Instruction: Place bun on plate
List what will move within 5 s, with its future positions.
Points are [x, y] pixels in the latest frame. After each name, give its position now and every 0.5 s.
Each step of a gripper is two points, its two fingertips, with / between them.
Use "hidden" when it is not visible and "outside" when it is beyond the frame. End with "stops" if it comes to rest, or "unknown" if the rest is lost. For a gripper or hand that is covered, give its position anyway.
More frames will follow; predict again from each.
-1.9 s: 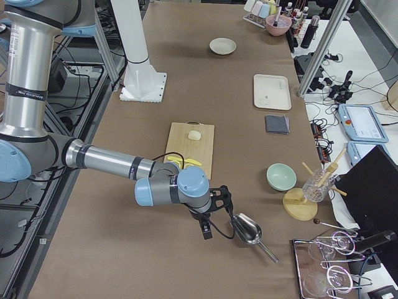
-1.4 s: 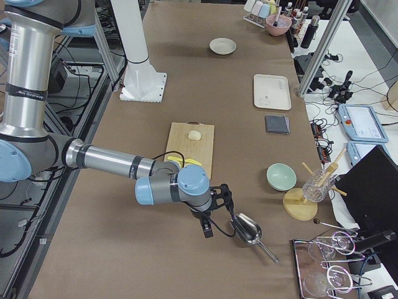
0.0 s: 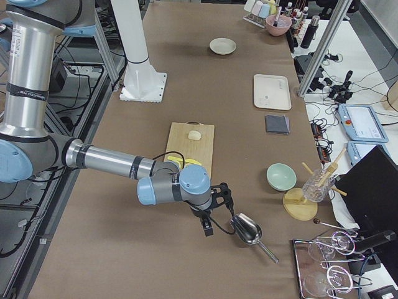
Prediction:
round cream plate: [223, 46] [223, 46] [223, 46] [223, 46] [223, 46] [223, 46] [223, 46] [223, 46] [222, 47] [222, 54] [223, 65]
robot's left gripper: outside/[216, 2] outside/[217, 1] outside/[215, 3] outside/[215, 5] [217, 2]/[214, 6] [216, 15]/[214, 19] [218, 31]/[216, 35] [220, 38]/[218, 42] [220, 42]/[219, 43] [222, 44]/[222, 44] [220, 58]/[220, 58]
robot's right gripper: [203, 209]/[209, 230] [202, 210]/[208, 232] [201, 210]/[207, 232] [202, 204]/[209, 225] [205, 180]/[213, 200] [205, 161]/[211, 179] [206, 153]/[211, 170] [205, 148]/[210, 165] [202, 141]/[207, 158] [204, 136]/[208, 153] [205, 128]/[208, 144]

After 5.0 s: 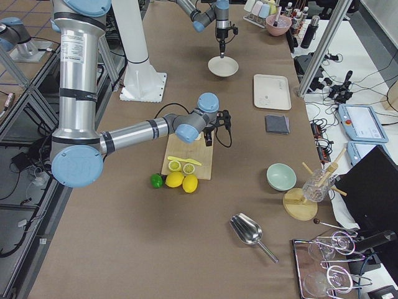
white bun: [195, 135] [195, 135] [195, 135] [195, 135] [200, 120] [207, 99] [214, 79] [214, 84] hidden hidden hidden
round cream plate: [223, 66] [216, 78] [214, 83] stops
robot's left gripper: [220, 59]/[220, 60] [212, 74]/[212, 74] [211, 76]/[211, 76] [212, 76]/[212, 76] [214, 70]/[215, 73] [221, 50]/[222, 55] [223, 42]/[224, 47] [224, 43]/[224, 47] [224, 43]/[224, 48] [226, 38]/[226, 43] [226, 14]/[224, 18]
robot's right gripper: [205, 128]/[208, 144] [200, 125]/[200, 140] [195, 128]/[195, 141] [195, 133]/[195, 141] [200, 125]/[200, 127] [208, 90]/[208, 92] [214, 79]/[214, 82] [214, 83]/[215, 87] [212, 83]/[213, 92] [216, 76]/[216, 87] [222, 101]/[224, 113]

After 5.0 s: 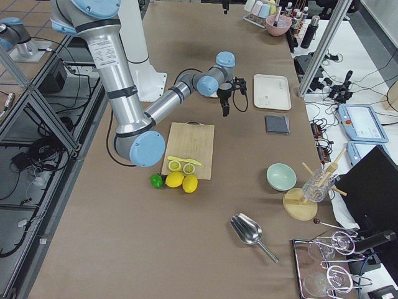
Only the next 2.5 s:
robot's left gripper: [225, 13]/[223, 17] [215, 3]/[213, 6] outside/[206, 4] stops
robot's right gripper: [222, 103]/[225, 116] [226, 145]/[234, 160] [222, 181]/[232, 198] [216, 191]/[226, 210] [212, 198]/[221, 217] [214, 197]/[223, 217]

